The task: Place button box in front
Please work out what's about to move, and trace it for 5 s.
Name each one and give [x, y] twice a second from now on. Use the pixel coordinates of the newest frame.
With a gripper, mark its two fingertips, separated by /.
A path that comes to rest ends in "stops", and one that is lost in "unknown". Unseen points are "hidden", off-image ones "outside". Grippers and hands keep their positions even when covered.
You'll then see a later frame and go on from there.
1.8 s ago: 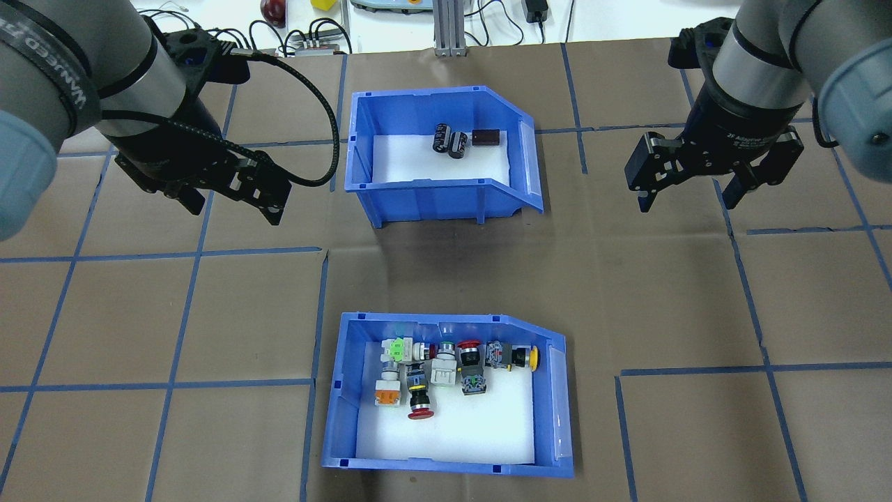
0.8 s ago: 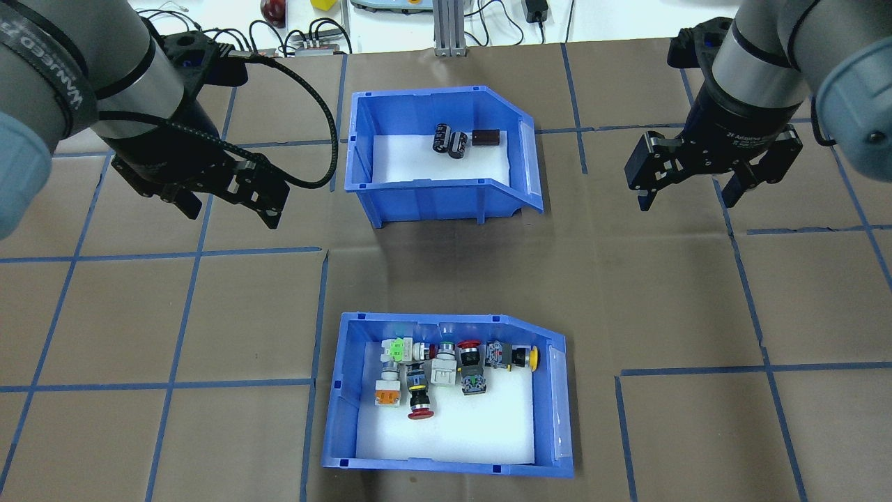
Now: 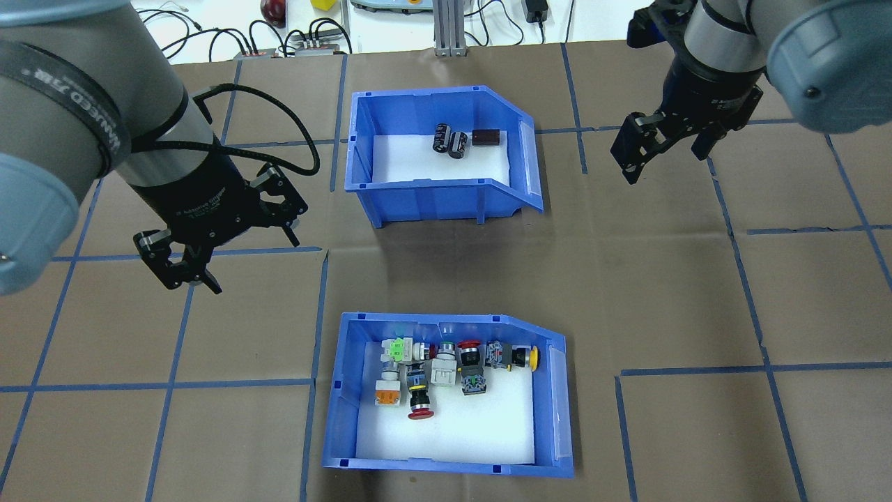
blue bin with colorful buttons: [447, 395] [447, 395] [447, 395] [447, 395] [447, 395] [447, 395] [447, 395] [447, 395] [447, 395] [431, 314] [432, 243]
blue bin with dark capacitors: [443, 156] [443, 156] [443, 156] [443, 156] [443, 156] [443, 156] [443, 156] [448, 144] [461, 113] [602, 72] [668, 85]
robot's left gripper: [217, 282]/[289, 242] [281, 371]/[327, 306] [351, 436]/[369, 361] [382, 481]/[390, 403] [399, 499]/[406, 421] outside/[414, 431] outside/[415, 438] [423, 472]/[423, 456] [422, 460]/[422, 460] [406, 388]/[406, 388] [396, 284]/[396, 284]
robot's right gripper: [630, 177]/[696, 156] [573, 172]/[614, 133] [497, 195]/[515, 144] [448, 206]/[450, 156] [414, 211]/[413, 164] [417, 213]/[416, 186] [421, 197]/[421, 191] [427, 179]/[427, 174] [474, 128]/[474, 123] [592, 102]/[592, 97] [691, 114]/[690, 109]

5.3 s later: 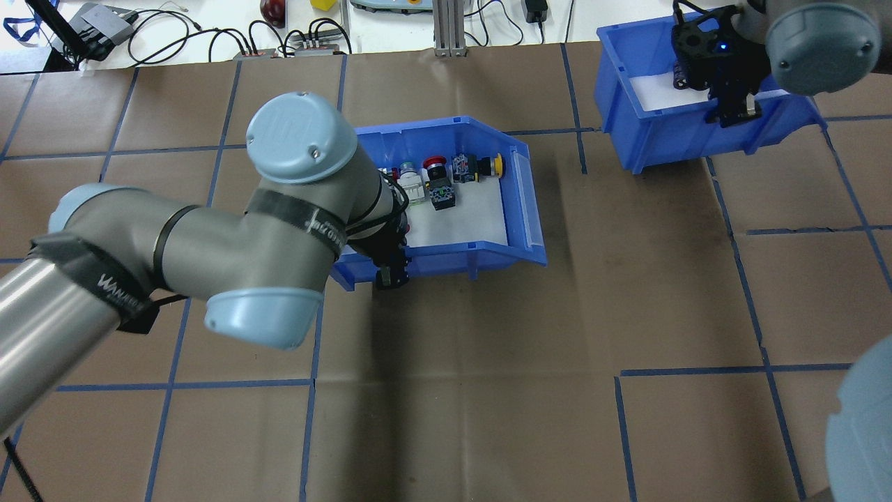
blue bin with colorful buttons: [432, 202] [459, 153] [464, 159] stops
blue bin with dark capacitors: [707, 92] [752, 143] [747, 171] [746, 191] [738, 213] [707, 260] [669, 287] [625, 306] [584, 322] [536, 324] [509, 327]
robot's left gripper: [415, 238]/[415, 237] [440, 198]/[440, 195] [444, 203]/[444, 197] [442, 217]/[445, 176] [436, 214]/[442, 169] [417, 202]/[431, 153] [328, 201]/[369, 154] [215, 200]/[287, 175] [131, 222]/[214, 220] [102, 218]/[182, 226] [102, 218]/[181, 230]
robot's right gripper: [729, 134]/[727, 129] [761, 183]/[759, 177] [754, 220]/[752, 214] [752, 236]/[750, 230] [745, 262]/[743, 255] [710, 319]/[709, 312] [668, 349]/[666, 340] [616, 371]/[615, 362] [570, 393]/[570, 383] [515, 390]/[514, 381] [484, 394]/[484, 385]

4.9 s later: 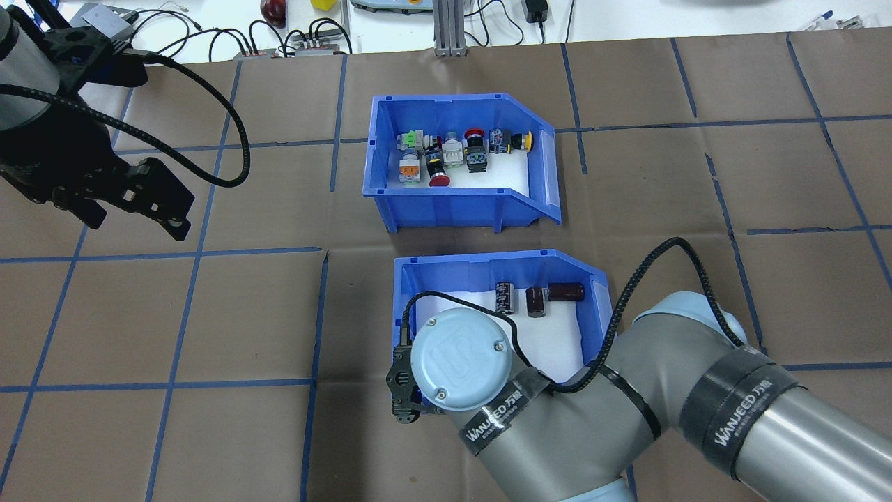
robot's left gripper: [102, 219]/[181, 231] [116, 215]/[192, 226] [150, 207]/[224, 219] [192, 218]/[262, 234] [194, 227]/[264, 244] stops
robot's right gripper: [487, 395]/[487, 386] [492, 415]/[489, 352] [490, 408]/[488, 343] [478, 366]/[479, 298] [528, 291]/[540, 226] [597, 240]/[620, 181] [630, 177]/[676, 131] [633, 146]/[700, 125] [651, 152]/[728, 152] [653, 173]/[731, 178] [649, 183]/[727, 186]

